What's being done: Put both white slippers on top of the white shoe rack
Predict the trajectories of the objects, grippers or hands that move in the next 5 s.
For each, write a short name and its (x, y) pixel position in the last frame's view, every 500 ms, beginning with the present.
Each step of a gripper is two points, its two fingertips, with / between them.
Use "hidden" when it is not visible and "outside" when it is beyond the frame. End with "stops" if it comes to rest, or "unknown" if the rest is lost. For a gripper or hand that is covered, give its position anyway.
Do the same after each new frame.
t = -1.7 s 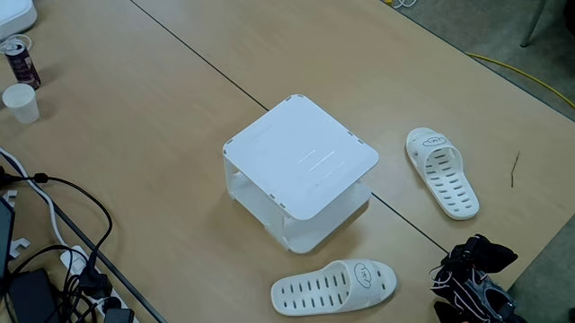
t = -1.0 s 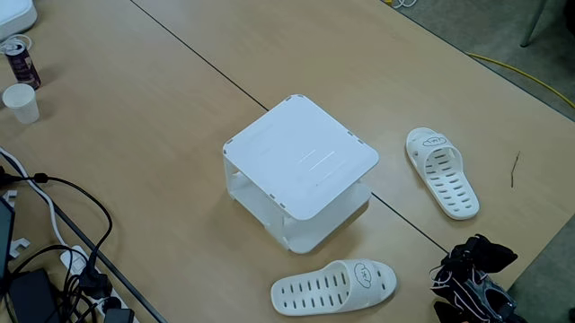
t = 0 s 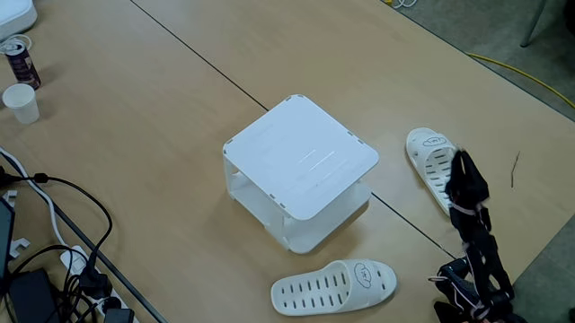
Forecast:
white slipper: (334, 288) (334, 288) (334, 288) (334, 288) (328, 293) (316, 302) stops
gripper: (459, 146)/(459, 146) (416, 158)/(416, 159) (376, 212)/(376, 213) (370, 242)/(371, 242) (357, 270)/(358, 270) (353, 275)/(353, 276) (363, 274)/(366, 277) (362, 302)/(368, 305) (345, 305)/(350, 308) (343, 304)/(349, 309) (357, 304)/(364, 308)

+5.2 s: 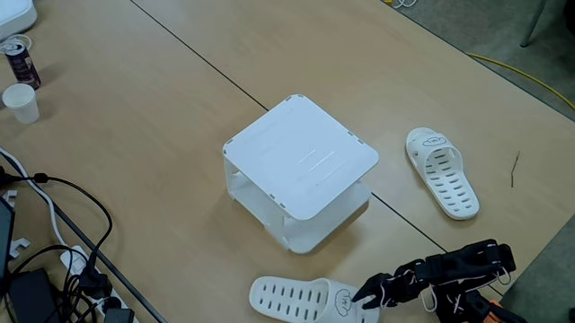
white slipper: (314, 301) (304, 301) (295, 296) (278, 272) (280, 184) (274, 169) (280, 157) (281, 155) (277, 163) (277, 169) (278, 170)
gripper: (353, 302)/(359, 306) (326, 299)/(333, 306) (323, 293)/(324, 294) (313, 267)/(313, 268) (316, 185)/(316, 186) (299, 174)/(299, 175) (305, 160)/(305, 161) (303, 164)/(303, 165) (301, 168)/(301, 169) (300, 170)/(299, 180) (306, 176)/(305, 188)

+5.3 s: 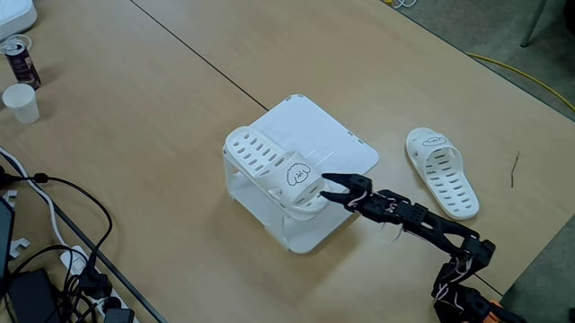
white slipper: (442, 172) (442, 172) (442, 172) (442, 172) (440, 171) (431, 166) (425, 162) (424, 161) (422, 160) (417, 159) (407, 157)
gripper: (322, 177)/(320, 188) (419, 135)/(414, 145) (482, 147)/(476, 155) (500, 152)/(499, 153) (480, 181)/(479, 182) (455, 189)/(455, 189) (412, 184)/(412, 185) (412, 138)/(411, 138) (452, 123)/(452, 123) (456, 144)/(456, 144) (441, 161)/(440, 161)

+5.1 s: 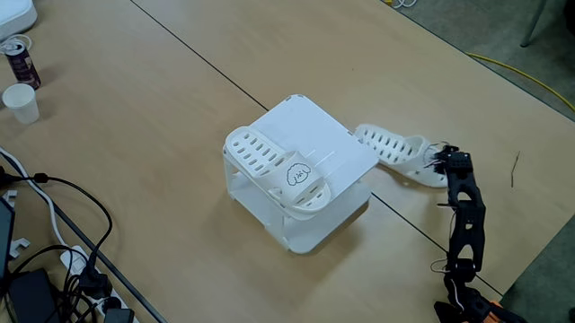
white slipper: (405, 156) (403, 155) (401, 153) (399, 152) (400, 152) (400, 152) (400, 152) (397, 151) (394, 152) (396, 149) (397, 120)
gripper: (434, 165)/(434, 165) (398, 186)/(398, 186) (420, 171)/(420, 174) (421, 171)/(420, 174) (422, 171)/(419, 179) (420, 166)/(417, 175) (420, 161)/(416, 169) (417, 155)/(413, 163) (410, 163)/(407, 171) (411, 162)/(411, 163) (417, 128)/(416, 129)

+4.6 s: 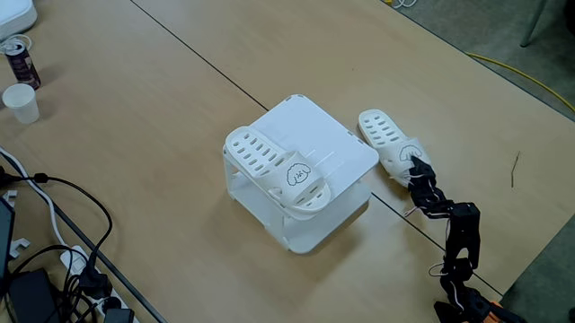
white slipper: (396, 149) (397, 113) (376, 94) (339, 106) (321, 120) (314, 130) (310, 136) (314, 138) (314, 142) stops
gripper: (412, 158)/(411, 159) (420, 120)/(419, 121) (399, 105)/(398, 106) (365, 118)/(364, 119) (358, 131)/(358, 132) (347, 139)/(346, 140) (346, 141)/(346, 142) (350, 141)/(349, 142) (349, 139)/(347, 148) (341, 149)/(338, 158) (337, 153)/(334, 162)

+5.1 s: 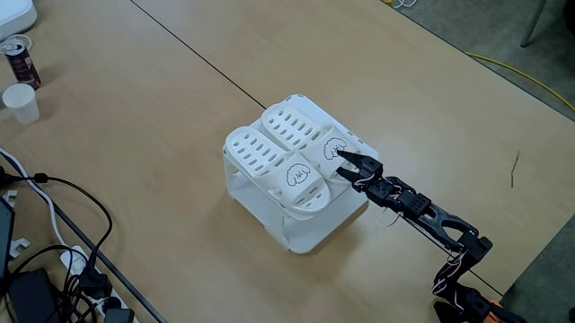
gripper: (337, 153)/(334, 163) (352, 155)/(349, 164) (368, 159)/(365, 168) (371, 163)/(367, 172) (369, 166)/(366, 175) (367, 163)/(363, 172) (365, 169)/(362, 178) (386, 178)/(385, 178) (425, 183)/(424, 183) (496, 230)/(495, 229) (512, 249)/(512, 248)

